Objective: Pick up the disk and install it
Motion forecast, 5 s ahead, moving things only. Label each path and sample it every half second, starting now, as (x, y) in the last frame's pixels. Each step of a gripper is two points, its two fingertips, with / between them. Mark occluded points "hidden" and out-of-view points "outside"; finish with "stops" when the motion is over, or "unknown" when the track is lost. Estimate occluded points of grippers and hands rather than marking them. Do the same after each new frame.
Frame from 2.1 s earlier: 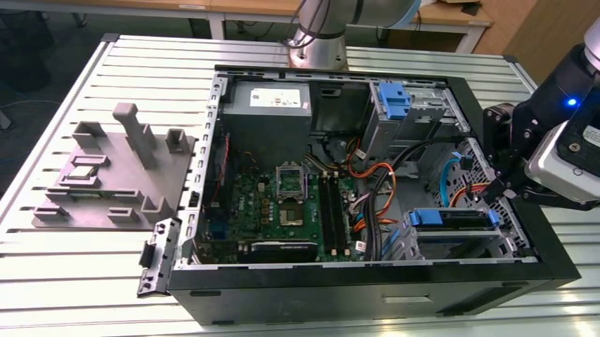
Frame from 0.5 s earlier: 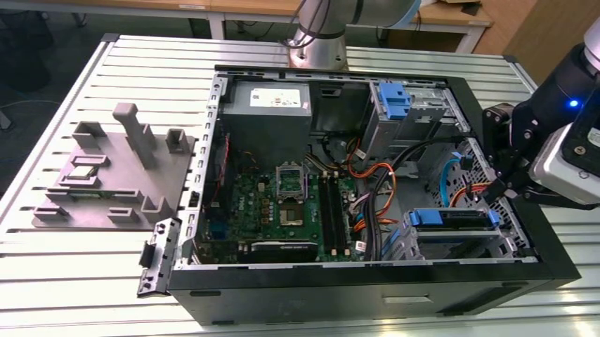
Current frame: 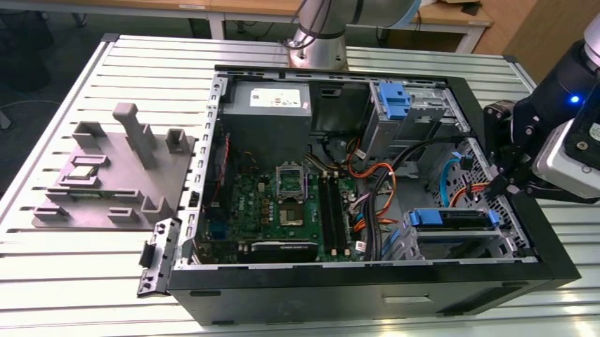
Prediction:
gripper: (497, 192)/(497, 192) (501, 188)/(501, 188) (506, 184)/(506, 184) (513, 185)/(506, 179) (518, 188)/(504, 175) (519, 188)/(504, 175) (522, 188)/(507, 175) (530, 187)/(514, 175) stops

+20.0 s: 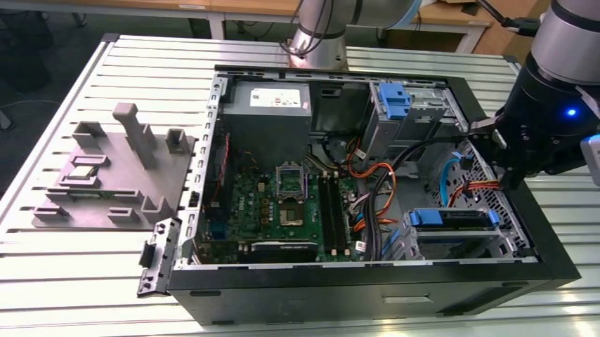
gripper: (514, 182)/(508, 181) (514, 183)/(508, 182) (515, 186)/(508, 184) (511, 186)/(505, 185) (512, 189)/(505, 187) (512, 192)/(506, 190) (512, 195)/(506, 193) (512, 198)/(506, 195) stops

